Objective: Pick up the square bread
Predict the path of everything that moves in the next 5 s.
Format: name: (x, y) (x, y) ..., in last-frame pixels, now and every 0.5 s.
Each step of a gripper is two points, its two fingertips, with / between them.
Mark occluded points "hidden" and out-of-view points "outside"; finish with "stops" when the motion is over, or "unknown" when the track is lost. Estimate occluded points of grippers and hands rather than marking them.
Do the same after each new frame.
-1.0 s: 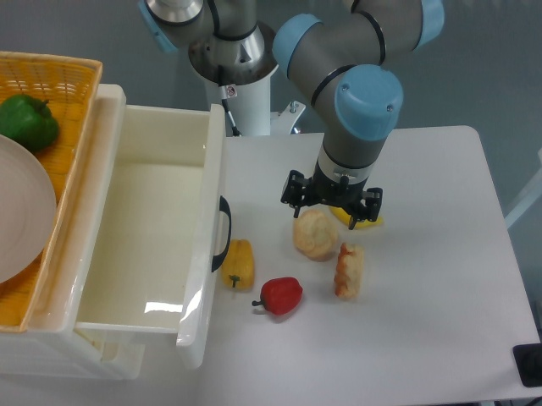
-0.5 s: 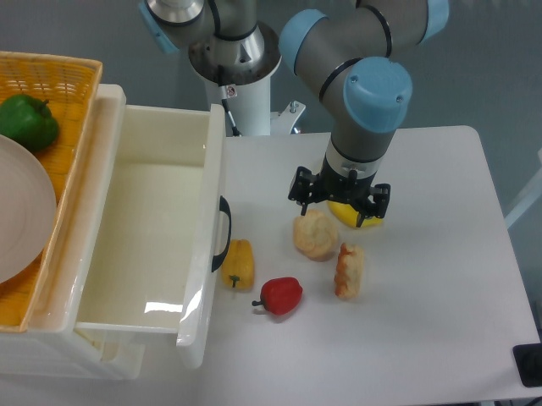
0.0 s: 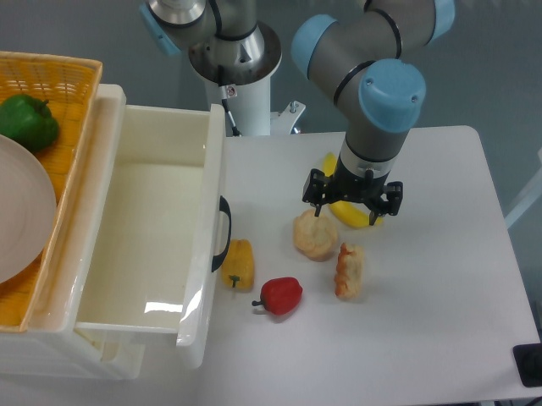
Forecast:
gripper: (369, 219)/(319, 210) (383, 224)/(333, 218) (389, 246)/(341, 242) (390, 255)/(342, 251) (387, 259)/(340, 254) (386, 264)/(340, 259) (376, 274)/(331, 267) (372, 275)/(328, 268) (369, 275)/(326, 268) (354, 275)/(340, 273) (353, 275)/(350, 274)

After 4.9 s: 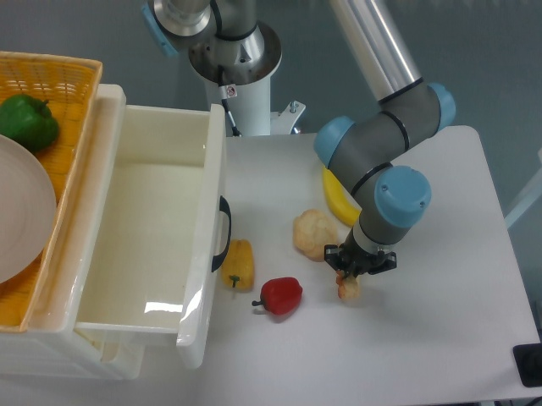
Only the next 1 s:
square bread slice: (350, 275) (353, 265) (333, 243)
gripper: (351, 275)/(349, 275) (354, 266)/(351, 266) (339, 251)/(336, 250)

